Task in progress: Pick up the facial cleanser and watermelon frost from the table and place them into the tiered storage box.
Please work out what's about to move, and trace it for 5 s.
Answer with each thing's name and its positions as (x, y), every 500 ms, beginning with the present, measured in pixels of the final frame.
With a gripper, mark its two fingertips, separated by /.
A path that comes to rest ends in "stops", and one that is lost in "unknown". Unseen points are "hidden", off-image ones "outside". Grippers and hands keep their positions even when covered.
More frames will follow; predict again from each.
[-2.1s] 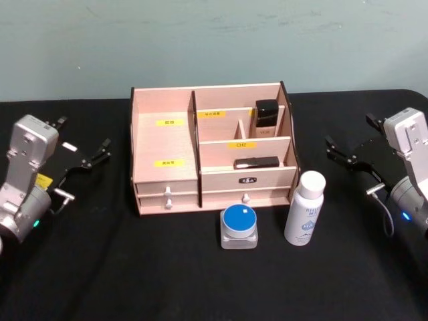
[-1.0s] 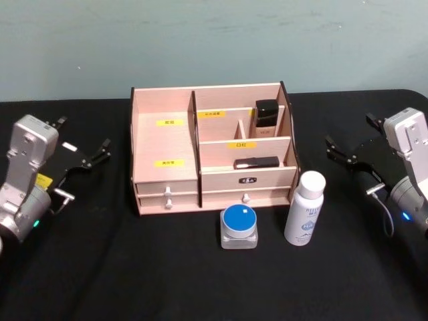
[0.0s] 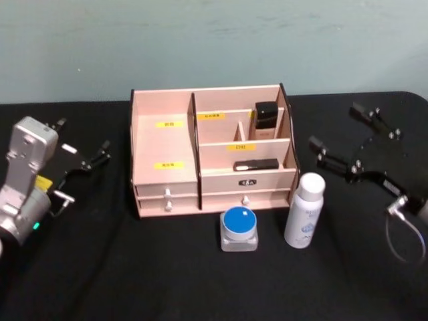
white cleanser bottle: (305, 208) (305, 208) (305, 208) (305, 208) (305, 208) (305, 208) (305, 206) (304, 205) (297, 196) (276, 167) (256, 132)
robot's right gripper: (315, 137)/(355, 106) (303, 197)/(338, 165) (301, 216)/(334, 187) (294, 217)/(325, 189) (287, 208)/(317, 181) (283, 207)/(313, 180) (287, 203)/(309, 183) (289, 201)/(307, 185) (281, 193)/(299, 176) (258, 165)/(276, 144) (232, 126)/(251, 105)

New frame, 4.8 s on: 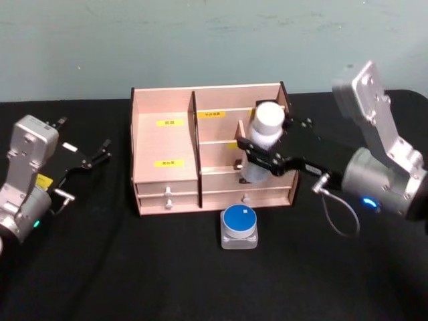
white cleanser bottle: (262, 142) (247, 116) (236, 102) (228, 98) (224, 103) (223, 112) (225, 120) (225, 120) (226, 119) (224, 118) (223, 118)
robot's right gripper: (242, 139)/(261, 118) (226, 110)/(245, 91) (219, 96)/(238, 78) (209, 92)/(227, 74) (206, 98)/(224, 81) (206, 111)/(223, 94) (208, 121)/(224, 105) (207, 122)/(225, 104) (203, 126)/(231, 99) (212, 128)/(242, 95) (224, 162)/(256, 126)

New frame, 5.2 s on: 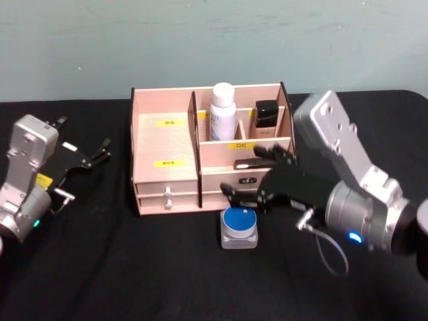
robot's right gripper: (226, 188)/(258, 152) (236, 236)/(266, 204) (239, 238)/(269, 208) (229, 239)/(258, 209) (228, 239)/(257, 208) (227, 237)/(256, 207) (225, 237)/(253, 206) (225, 237)/(253, 206) (228, 232)/(249, 210) stops

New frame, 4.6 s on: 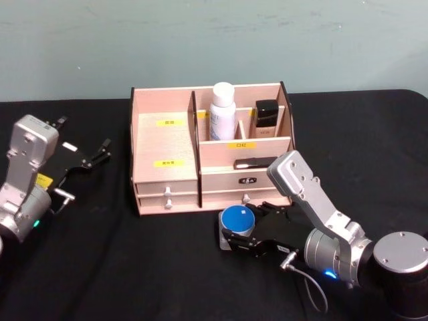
clear jar with blue lid: (237, 228) (237, 228) (234, 224) (223, 216) (205, 198) (188, 171) (175, 147) (172, 143) (172, 145) (172, 147) (172, 148)
robot's right gripper: (228, 232)/(249, 210) (228, 232)/(249, 210) (226, 228)/(247, 206) (216, 221)/(237, 197) (198, 208)/(219, 181) (177, 168)/(198, 143) (166, 150)/(188, 127) (162, 145)/(184, 123) (162, 150)/(184, 129) (162, 152)/(187, 126) (160, 140)/(191, 110)

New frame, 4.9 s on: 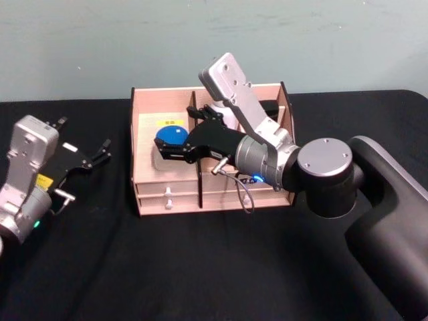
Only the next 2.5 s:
robot's right gripper: (160, 142)/(191, 112) (177, 127)/(211, 95) (266, 100)/(309, 72) (342, 105)/(390, 89) (337, 131)/(379, 117) (337, 129)/(380, 116)

